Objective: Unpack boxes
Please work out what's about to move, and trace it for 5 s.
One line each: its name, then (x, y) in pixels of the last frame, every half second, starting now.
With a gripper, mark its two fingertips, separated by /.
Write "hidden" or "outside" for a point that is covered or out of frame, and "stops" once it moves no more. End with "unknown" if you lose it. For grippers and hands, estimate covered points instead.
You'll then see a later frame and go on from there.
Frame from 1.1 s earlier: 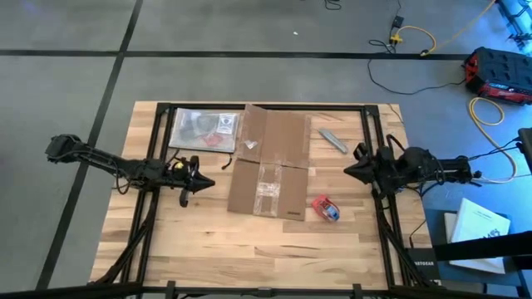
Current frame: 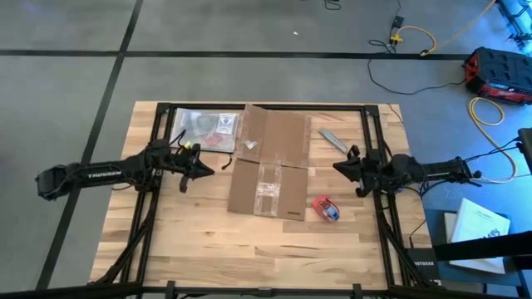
robot's left gripper: (215, 174)/(215, 174) (214, 165)/(214, 165) (213, 156)/(213, 156) (211, 163)/(211, 163) stops

